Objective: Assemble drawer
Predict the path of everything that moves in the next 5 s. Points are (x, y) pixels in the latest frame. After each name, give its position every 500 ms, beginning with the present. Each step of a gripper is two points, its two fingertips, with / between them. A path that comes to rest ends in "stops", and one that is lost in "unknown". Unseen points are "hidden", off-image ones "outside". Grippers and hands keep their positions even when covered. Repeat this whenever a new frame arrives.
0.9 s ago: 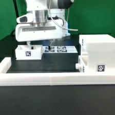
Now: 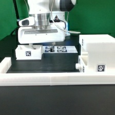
white drawer with knob: (29, 52) (29, 52) (30, 52) (34, 51) (39, 48) (42, 46) (46, 47) (52, 46) (57, 47) (63, 49) (66, 50)
gripper: (35, 53)/(50, 52) (36, 53)/(48, 53) (41, 53)/(43, 53) (41, 53)/(42, 53) (49, 47)/(50, 47) (52, 45)/(52, 45) (51, 45)/(52, 45) (54, 44)/(54, 44) (53, 46)/(53, 45) (58, 48)/(58, 48) (58, 49)/(58, 48)

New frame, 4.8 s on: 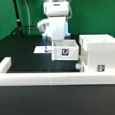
white drawer with knob: (65, 50) (68, 52) (71, 53) (74, 54) (77, 54) (78, 54) (78, 54) (78, 54) (81, 54) (90, 54) (96, 54)
gripper: (58, 48)/(58, 48) (60, 50)/(60, 50) (62, 52)/(62, 52) (66, 53)/(66, 52) (70, 52)/(70, 52) (71, 52)/(70, 47) (66, 40)/(65, 36) (47, 43)/(47, 38) (45, 54)/(46, 47) (62, 56)/(63, 49) (74, 56)/(76, 48)

